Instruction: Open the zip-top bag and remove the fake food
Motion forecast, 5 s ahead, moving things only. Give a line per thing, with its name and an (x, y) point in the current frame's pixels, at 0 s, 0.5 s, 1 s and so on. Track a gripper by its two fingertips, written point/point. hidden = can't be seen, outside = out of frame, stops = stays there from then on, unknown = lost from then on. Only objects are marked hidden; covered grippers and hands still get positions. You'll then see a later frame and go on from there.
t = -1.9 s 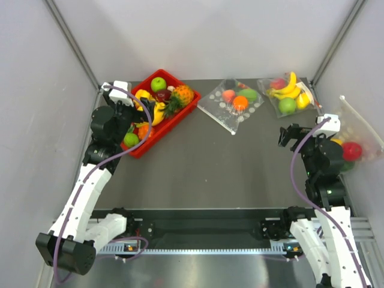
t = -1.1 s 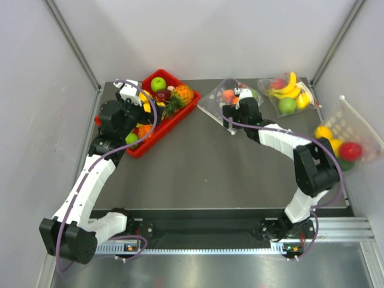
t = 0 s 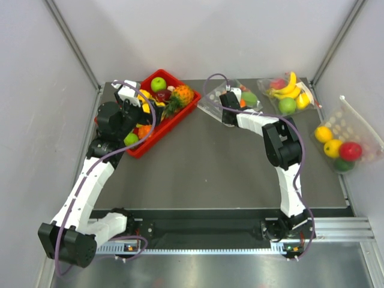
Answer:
polka-dot zip-top bag: (231, 103) (232, 110) (236, 123) (235, 140) (231, 143) (227, 145) (222, 141) (208, 142) (202, 149) (194, 152) (195, 146)
fake peach: (228, 95) hidden (238, 117) (236, 137) (238, 138) (232, 141) (225, 138) (203, 141) (197, 147) (191, 152) (194, 148)
fake orange: (240, 103) (242, 113) (246, 136) (246, 155) (243, 159) (241, 165) (238, 155) (218, 157) (214, 163) (205, 168) (207, 162)
fake green mango: (248, 98) (250, 101) hidden hidden hidden hidden hidden (206, 153) (201, 160) (192, 164) (196, 157)
robot's left gripper: (142, 101)/(163, 106) (148, 102)/(168, 109) (189, 121)/(204, 139) (197, 136)/(214, 139) (209, 143)/(223, 141) (220, 142)/(220, 142) (214, 130)/(214, 130) (205, 126)/(205, 126) (196, 130)/(196, 130) (192, 131)/(192, 131) (191, 131)/(191, 131)
robot's right gripper: (227, 120)/(227, 120) (234, 117)/(234, 117) (240, 120)/(240, 120) (244, 138)/(244, 138) (238, 143)/(238, 143) (228, 153)/(241, 152) (243, 157)/(258, 150) (225, 169)/(239, 159) (217, 162)/(233, 153) (208, 169)/(220, 156) (204, 165)/(217, 153)

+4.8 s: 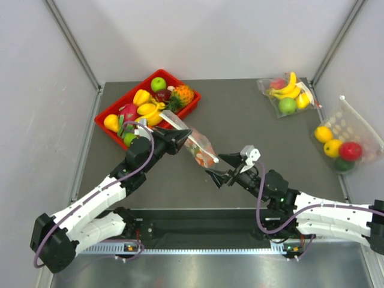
polka-dot zip-top bag: (194, 142) (197, 155) (205, 162) (210, 166) (214, 168) (213, 170) (213, 171) (214, 172) (211, 174) (209, 175) (212, 176)
fake peach: (196, 144) (192, 156) (199, 162) (204, 167) (210, 171) (207, 175) (205, 176) (205, 177) (206, 178) stops
fake orange: (205, 158) (211, 171) (219, 173) (225, 174) (230, 176) (229, 177) (228, 177) (227, 178) (228, 179) (228, 182) (227, 184)
fake green mango: (196, 151) (197, 170) (206, 175) (211, 178) (215, 181) (214, 182) (214, 182) (214, 182) (214, 182) (214, 184) (213, 186)
robot's left gripper: (191, 130)/(191, 130) (193, 136)/(193, 136) (186, 150)/(188, 141) (189, 132)/(201, 144) (214, 143)/(221, 166) (218, 145)/(223, 159) (222, 149)/(224, 157) (224, 153)/(225, 156) (224, 158)/(224, 160) (225, 165)/(225, 168) (224, 169)/(224, 171)
robot's right gripper: (206, 168)/(218, 155) (209, 159)/(218, 151) (221, 153)/(221, 153) (220, 155)/(220, 155) (224, 155)/(224, 155) (218, 163)/(218, 163) (217, 164)/(217, 164) (217, 165)/(217, 165) (219, 167)/(225, 162) (222, 174)/(229, 163) (219, 166)/(219, 166)

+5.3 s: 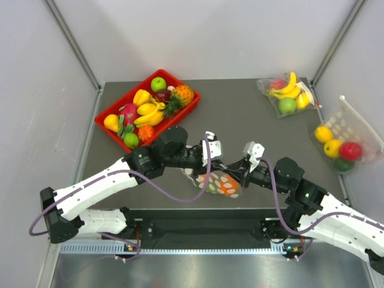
polka-dot zip-top bag: (215, 177) (223, 181) (223, 182) (223, 183) (228, 184) (238, 183) (237, 179) (237, 174) (246, 152) (240, 151) (227, 158)
fake peach: (205, 179) (214, 184) (216, 186) (217, 187) (222, 187) (230, 186) (234, 185) (238, 184) (245, 160) (242, 159) (232, 162)
fake orange: (227, 185) (239, 191) (240, 194) (241, 194) (245, 194) (252, 192) (255, 185) (257, 178) (261, 152) (251, 145) (230, 144)
fake green mango: (212, 187) (221, 194) (223, 197) (223, 197) (228, 198) (239, 199) (245, 195) (250, 192) (257, 165) (253, 157) (242, 154)
robot's left gripper: (223, 165)/(223, 167) (221, 162)/(221, 165) (223, 161)/(223, 163) (223, 164)/(223, 166) (224, 164)/(224, 166) (228, 162)/(228, 164) (227, 161)/(227, 163) (211, 159)/(212, 161) (208, 160)/(208, 161) (223, 182)/(224, 183) (223, 188)/(224, 189)
robot's right gripper: (221, 167)/(221, 167) (227, 168)/(227, 168) (227, 174)/(233, 163) (219, 172)/(224, 163) (225, 165)/(225, 165) (231, 164)/(231, 164) (238, 158)/(238, 158) (244, 145)/(244, 145) (262, 121)/(262, 121) (236, 122)/(236, 122) (216, 129)/(229, 122)

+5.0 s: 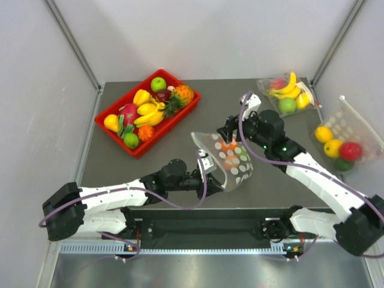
polka-dot zip-top bag: (226, 158) (221, 162) (218, 164) (218, 164) (218, 164) (218, 164) (215, 167) stops
fake orange: (228, 143) (223, 146) (221, 147) (221, 148) hidden hidden hidden (221, 148) stops
robot's left gripper: (223, 188)/(224, 189) (223, 189)/(224, 190) (217, 190)/(218, 191) (216, 189)/(217, 191) (215, 190)/(216, 192) (215, 190)/(215, 191) (201, 181)/(211, 190) (177, 169)/(192, 171) (159, 164)/(174, 160) (159, 162)/(173, 158) (163, 169)/(176, 167)
robot's right gripper: (217, 129)/(231, 122) (214, 156)/(227, 147) (213, 172)/(222, 165) (212, 170)/(219, 165) (210, 167)/(218, 162) (215, 165)/(215, 165) (215, 167)/(215, 167) (208, 172)/(214, 168) (184, 182)/(196, 170) (188, 179)/(200, 169) (199, 171)/(199, 171)

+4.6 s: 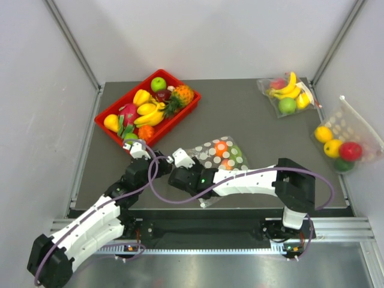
polka-dot zip-top bag: (213, 168) (215, 166) (217, 165) (218, 162) (219, 158) (218, 158) (217, 160) (217, 163) (219, 165) stops
robot's left gripper: (158, 164)/(172, 160) (169, 170)/(180, 170) (181, 169)/(191, 170) (195, 175)/(195, 175) (192, 164)/(192, 164) (182, 157)/(193, 159) (191, 160)/(197, 163) (198, 166)/(205, 169) (205, 166)/(213, 170) (212, 169)/(220, 175) (218, 167)/(227, 173)
robot's right gripper: (192, 177)/(200, 170) (200, 170)/(200, 170) (199, 167)/(199, 167) (211, 163)/(211, 163) (228, 151)/(228, 151) (224, 153)/(224, 153) (213, 157)/(213, 157) (206, 162)/(211, 159) (225, 156)/(245, 153) (235, 159)/(239, 159) (235, 163)/(235, 163)

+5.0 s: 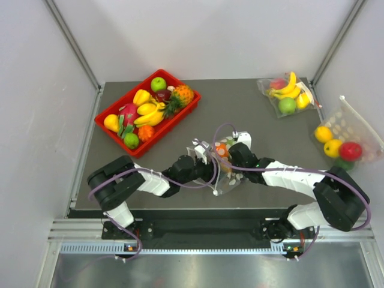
polka-dot zip-top bag: (220, 164) (223, 164) (225, 164) (226, 167) (231, 168) stops
fake peach: (226, 166) (228, 167) (229, 169) (229, 171) (216, 172) (180, 149) hidden hidden hidden (134, 128) (134, 128)
fake orange: (222, 151) (225, 152) (227, 153) (227, 154) (229, 155) stops
fake green mango: (235, 148) (236, 149) (238, 150) (237, 152) (240, 153) stops
robot's left gripper: (218, 167)/(227, 173) (222, 168)/(231, 175) (226, 166)/(235, 173) (227, 170)/(234, 176) (212, 172)/(220, 178) (176, 151)/(186, 153) (141, 125)/(151, 122) (124, 128)/(134, 125) (123, 129)/(140, 123) (141, 120)/(161, 119) (185, 148)/(201, 160)
robot's right gripper: (235, 163)/(235, 163) (237, 165)/(237, 165) (238, 166)/(238, 166) (240, 167)/(240, 167) (250, 162)/(250, 162) stops

